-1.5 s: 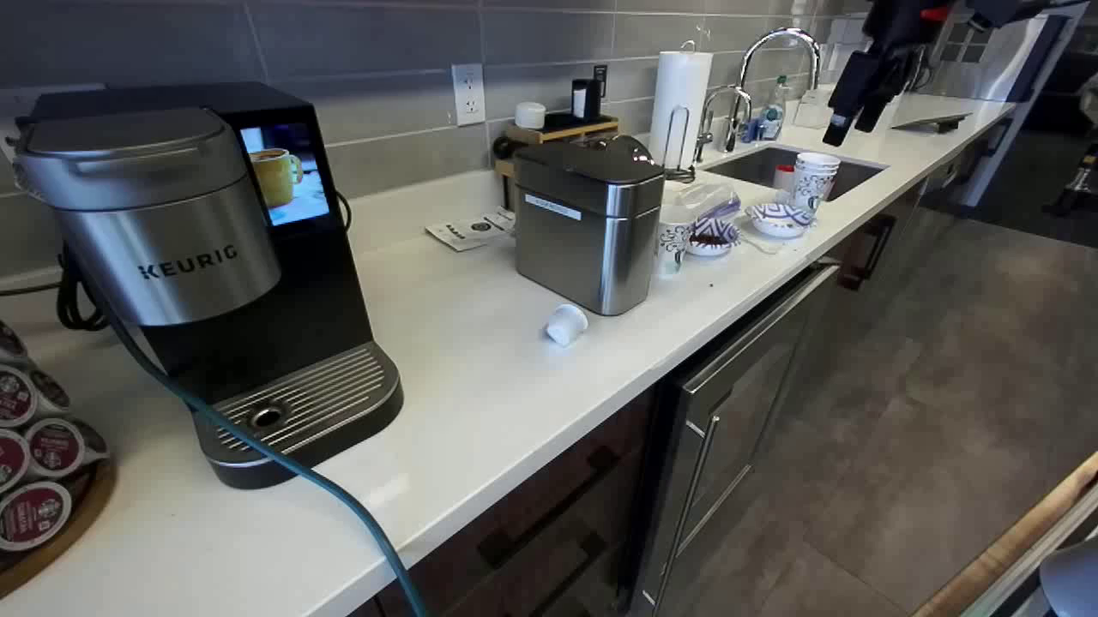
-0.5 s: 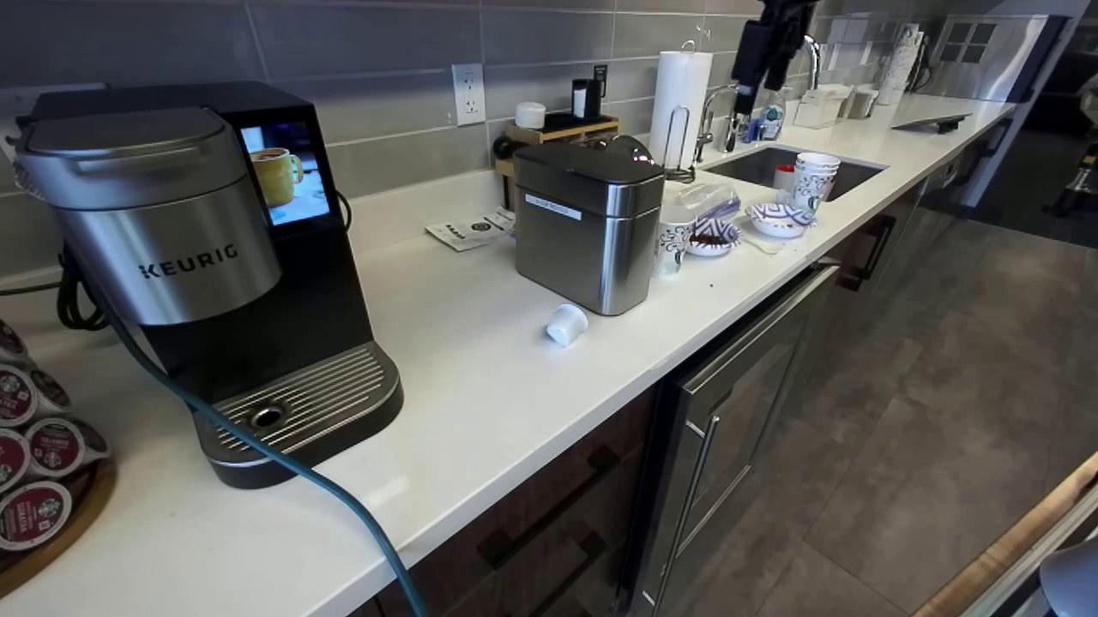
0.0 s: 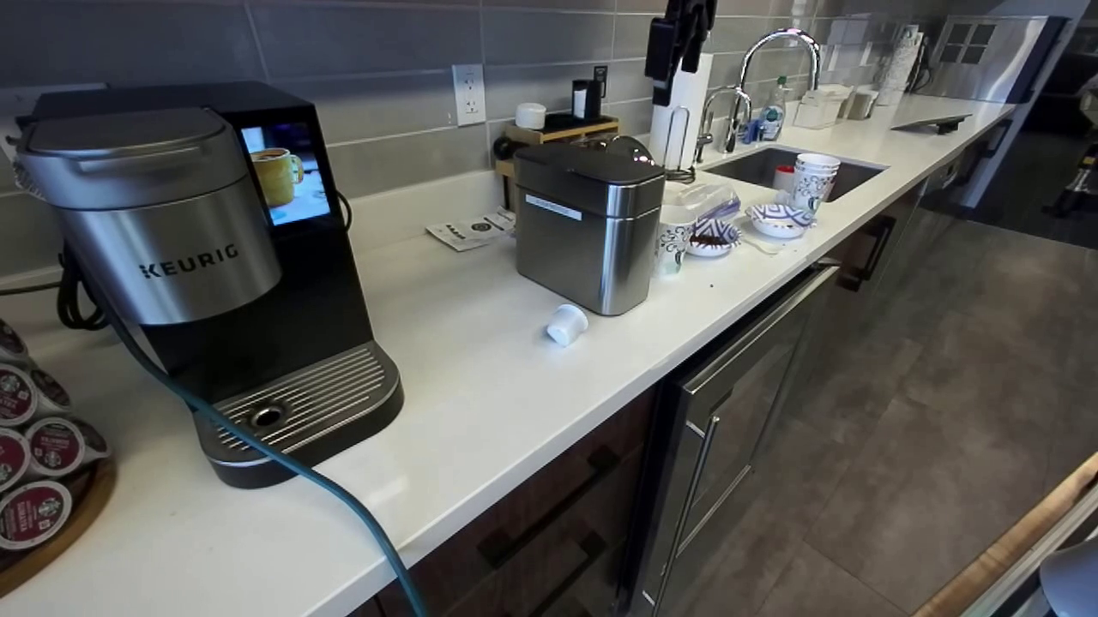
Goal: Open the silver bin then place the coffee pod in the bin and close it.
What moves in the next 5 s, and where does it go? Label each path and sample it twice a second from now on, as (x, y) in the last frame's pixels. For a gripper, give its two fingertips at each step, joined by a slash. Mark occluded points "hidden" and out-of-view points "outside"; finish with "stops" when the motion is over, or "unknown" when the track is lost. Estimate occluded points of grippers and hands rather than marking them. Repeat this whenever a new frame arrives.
gripper: (689, 68)/(663, 100) (679, 72)/(654, 105) (660, 77)/(622, 111) (638, 93)/(597, 129) (590, 106)/(550, 142) (576, 117)/(541, 157) (570, 123)/(537, 166) (571, 124)/(540, 168) (578, 124)/(550, 169) (586, 123)/(560, 168) (597, 104)/(569, 150)

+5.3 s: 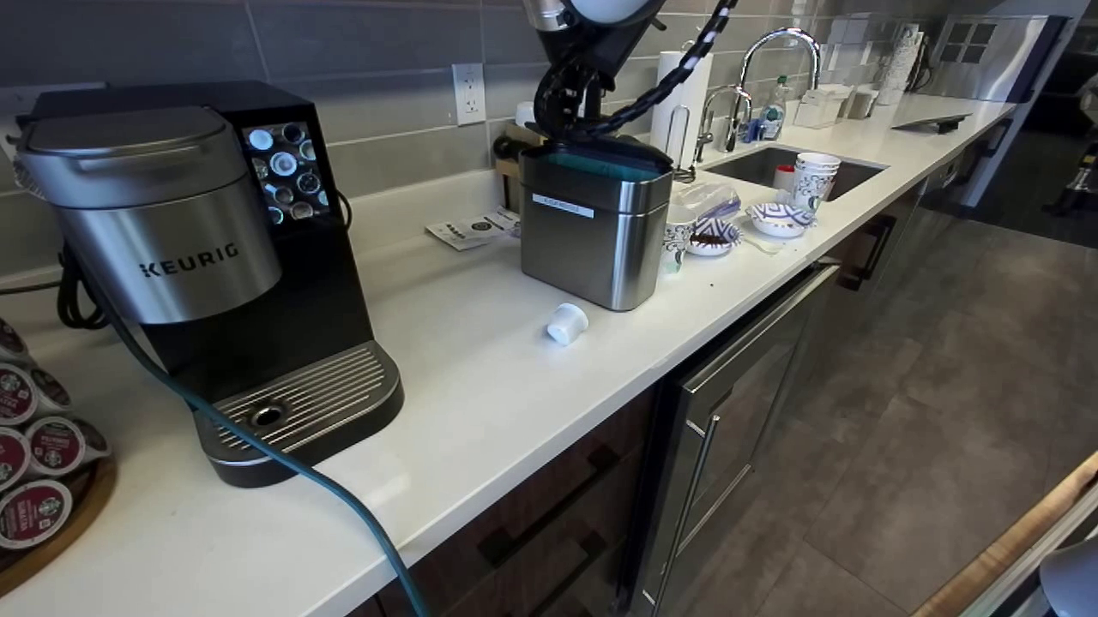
gripper: (606, 86)/(577, 132) (644, 60)/(609, 103) (680, 38)/(638, 80) (690, 46)/(642, 82) (668, 51)/(605, 64) (676, 124)/(605, 129) (656, 221)/(590, 223) (649, 244)/(585, 246) (638, 297)/(576, 300) (611, 308)/(550, 308) (605, 329)/(561, 330)

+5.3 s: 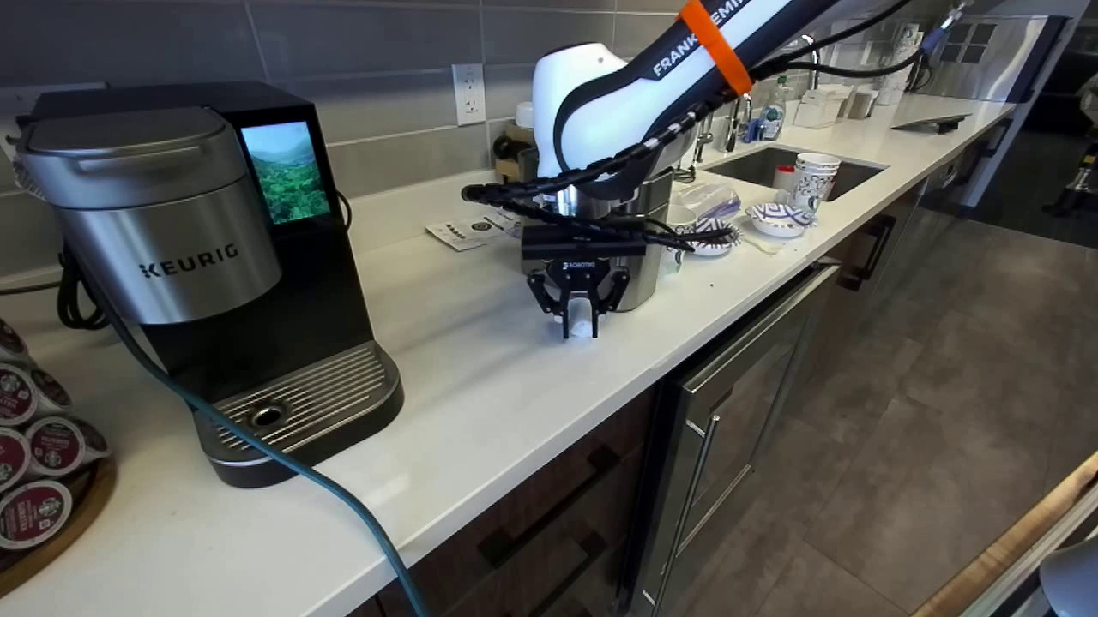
white coffee pod: (580, 319) (581, 318) (582, 316) (582, 314) (576, 308) (569, 303) (574, 265) (589, 201) (605, 136) hidden hidden
gripper: (594, 333)/(569, 334) (608, 318)/(552, 322) (631, 308)/(572, 319) (620, 301)/(564, 309) (603, 312)/(576, 316) (588, 313)/(572, 315) (574, 263)/(558, 263) (595, 179)/(578, 179) (613, 113)/(597, 113) (624, 108)/(598, 109) (649, 93)/(588, 96)

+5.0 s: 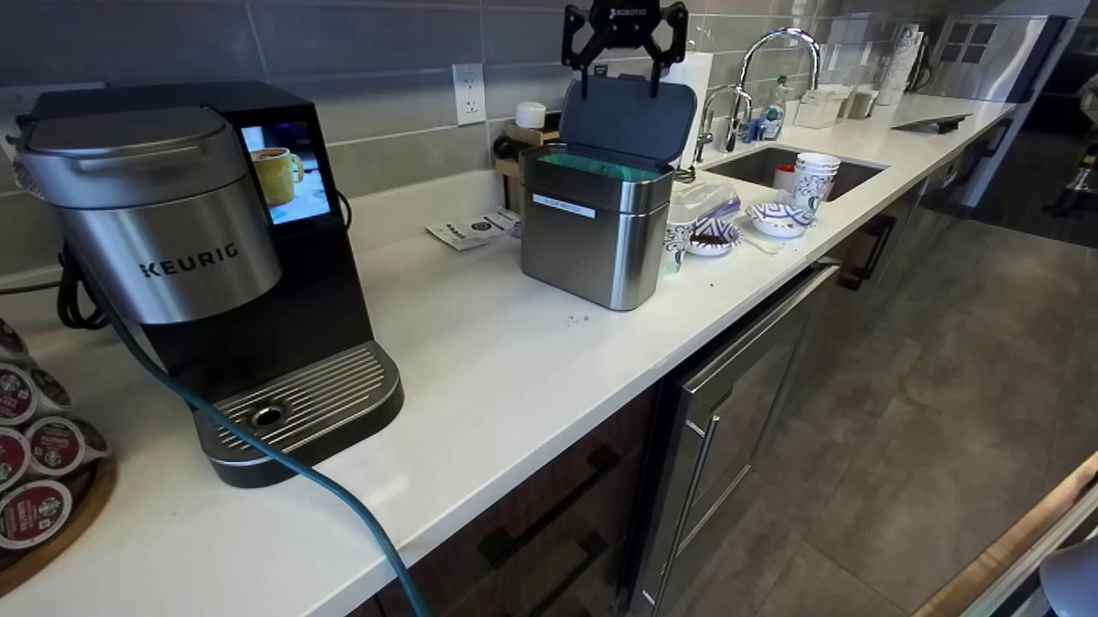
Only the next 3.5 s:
silver bin with hinged lid: (602, 194) (602, 194) (602, 194) (602, 194) (602, 194) (601, 192) (595, 223) (595, 223)
gripper: (649, 93)/(588, 96) (683, 65)/(628, 79) (691, 65)/(641, 81) (694, 63)/(652, 73) (678, 82)/(648, 85) (659, 102)/(635, 96) (656, 97)/(633, 79) (678, 88)/(635, 84)

